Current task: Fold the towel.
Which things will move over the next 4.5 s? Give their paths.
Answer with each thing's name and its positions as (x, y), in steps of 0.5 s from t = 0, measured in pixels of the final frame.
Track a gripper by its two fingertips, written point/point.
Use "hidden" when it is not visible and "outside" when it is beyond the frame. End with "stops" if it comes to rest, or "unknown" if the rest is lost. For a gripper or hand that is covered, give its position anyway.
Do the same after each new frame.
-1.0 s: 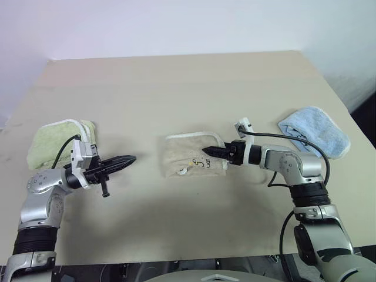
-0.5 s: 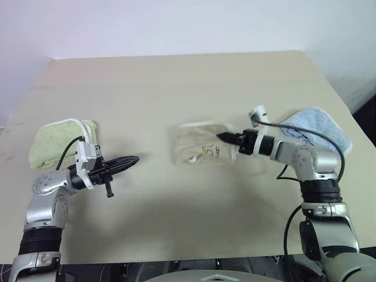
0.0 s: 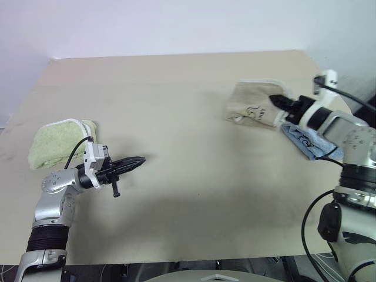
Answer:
beige embroidered towel: (258, 104) (322, 125) (325, 128) (325, 129) (323, 128) (322, 129) stops
right gripper: (270, 99)/(269, 96) (338, 126)/(338, 122) (339, 132)/(340, 129) (338, 135)/(341, 128) (343, 127)/(347, 116) (332, 119)/(331, 111) (315, 126)/(315, 118) (306, 125)/(304, 116) (277, 105)/(297, 97) (257, 140)/(260, 136)

